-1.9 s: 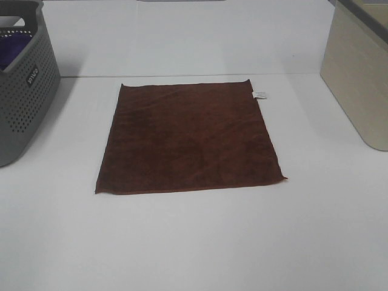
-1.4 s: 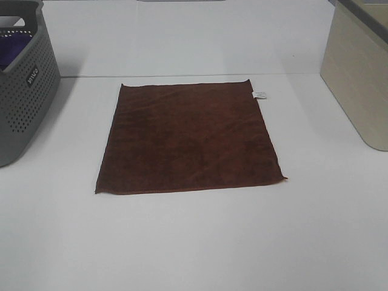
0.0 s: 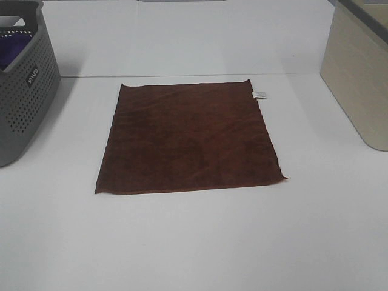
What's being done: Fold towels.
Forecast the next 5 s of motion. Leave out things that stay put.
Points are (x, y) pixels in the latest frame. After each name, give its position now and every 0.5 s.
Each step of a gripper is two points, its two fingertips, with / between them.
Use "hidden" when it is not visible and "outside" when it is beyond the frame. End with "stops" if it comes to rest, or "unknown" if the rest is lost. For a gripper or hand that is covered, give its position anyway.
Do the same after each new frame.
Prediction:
left gripper: outside outside outside outside outside outside outside (85, 162)/(56, 184) (110, 147)/(85, 169) (132, 149)/(108, 168) (141, 157)/(123, 167)
right gripper: outside outside outside outside outside (353, 168)/(385, 188) (321, 153)/(355, 168) (295, 143)/(327, 157) (278, 142)/(303, 158) (264, 146)/(287, 160) (250, 150)/(267, 158)

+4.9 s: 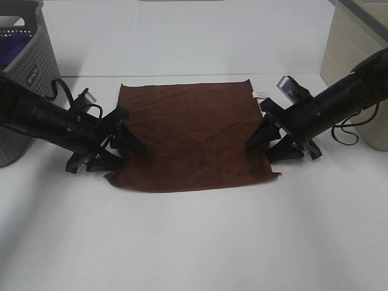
brown towel: (191, 138) (189, 142) (187, 175) (185, 157) (185, 127) (183, 130) (183, 132) (186, 132) (191, 133) (196, 133) (195, 132)
left gripper: (146, 151)/(124, 164) (128, 172)/(123, 176) (112, 217)/(107, 221) (117, 183)/(112, 186) (120, 107)/(116, 111) (125, 112)/(121, 115) (130, 113)/(118, 119) (141, 111)/(111, 125) (138, 116)/(118, 126) (134, 122)/(124, 128) (138, 118)/(134, 121)
right gripper: (246, 146)/(267, 157) (260, 159)/(266, 160) (272, 201)/(276, 204) (267, 158)/(271, 160) (253, 93)/(257, 95) (247, 108)/(251, 110) (241, 116)/(251, 121) (230, 107)/(259, 121) (234, 110)/(264, 123) (239, 112)/(270, 126) (242, 115)/(273, 128)

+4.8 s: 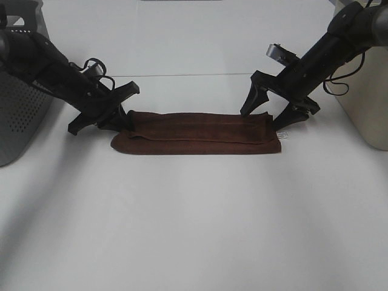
brown towel: (198, 133) (190, 129) (182, 125) (192, 127) (195, 129) (197, 130) (197, 131) (198, 131) stops
left gripper: (132, 126)/(128, 129) (146, 106)/(142, 110) (160, 87)/(156, 90) (194, 98)/(190, 101) (191, 86)/(180, 96) (178, 66)/(158, 85) (170, 62)/(149, 82) (168, 63)/(146, 83) (161, 60)/(137, 76) (149, 53)/(121, 62) outside
right gripper: (242, 113)/(273, 127) (243, 116)/(275, 130) (245, 120)/(276, 132) (245, 120)/(276, 132) (236, 100)/(265, 118) (225, 76)/(250, 99) (203, 88)/(222, 114) (199, 99)/(215, 124) (216, 88)/(235, 110) (238, 55)/(265, 75) (265, 21)/(301, 41)

